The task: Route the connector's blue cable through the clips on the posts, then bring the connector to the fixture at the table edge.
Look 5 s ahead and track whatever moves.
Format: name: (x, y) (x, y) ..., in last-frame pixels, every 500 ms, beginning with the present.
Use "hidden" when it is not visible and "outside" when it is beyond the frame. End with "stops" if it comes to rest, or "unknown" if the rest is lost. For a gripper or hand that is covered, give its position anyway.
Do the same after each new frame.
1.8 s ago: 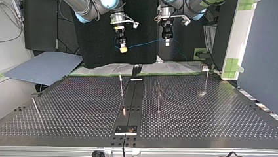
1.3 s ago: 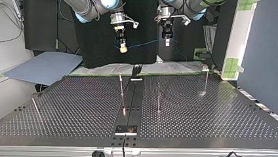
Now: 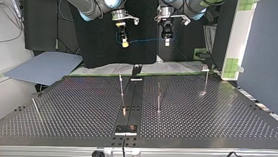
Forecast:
blue cable with connector: (158, 39) (159, 38) (159, 40) (159, 45) (157, 54) (157, 65) (158, 73) (158, 80) (158, 84) (157, 84) (156, 86)
robot's left gripper: (167, 45) (170, 42) (170, 44) (172, 47) (175, 58) (180, 71) (183, 82) (183, 91) (180, 94) (179, 97) (178, 100)
robot's right gripper: (126, 44) (126, 44) (125, 47) (125, 57) (120, 65) (115, 73) (116, 78) (116, 84) (117, 86) (114, 89) (111, 93)

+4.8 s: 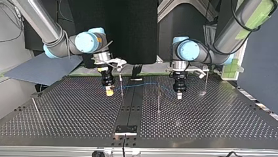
blue cable with connector: (156, 84) (156, 88) (156, 90) (156, 90) (156, 90) (156, 90) (156, 90) (155, 88) stops
robot's left gripper: (180, 98) (180, 105) (180, 108) (180, 108) (180, 107) (180, 101) (175, 94) (170, 82) (165, 80) stops
robot's right gripper: (111, 92) (113, 94) (114, 100) (115, 102) (115, 102) stops

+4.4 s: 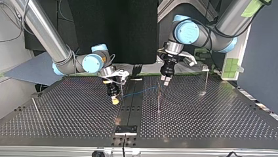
robot's left gripper: (165, 82) (163, 81) (163, 80) (153, 81) (142, 77) (135, 76) (145, 83) (145, 84) (144, 87) (145, 90) (145, 90)

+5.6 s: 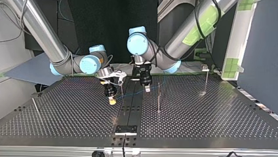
blue cable with connector: (152, 88) (152, 88) (152, 88) (152, 88) (152, 87) (152, 87) (152, 85) (152, 82) stops
robot's left gripper: (148, 91) (146, 90) (146, 91) (145, 91) (145, 93) (144, 93) (143, 90) (142, 84) (141, 81) (139, 78) (138, 77)
robot's right gripper: (114, 100) (114, 99) (115, 98) (115, 98) (115, 98) (115, 98) (114, 96) (114, 91) (114, 87) (115, 81) (115, 78)

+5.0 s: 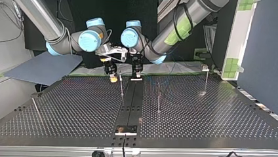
blue cable with connector: (151, 81) (151, 80) (149, 79) (148, 78) (146, 79) (145, 79) (144, 79) (143, 80) (142, 81) (142, 82) (143, 83)
robot's left gripper: (138, 77) (138, 74) (138, 72) (136, 70) (134, 71) (132, 71) (130, 72) (128, 74) (128, 76) (130, 79) (131, 82)
robot's right gripper: (115, 78) (116, 70) (114, 66) (111, 65) (109, 65) (105, 67) (104, 67) (101, 71) (99, 73) (99, 73) (101, 74)

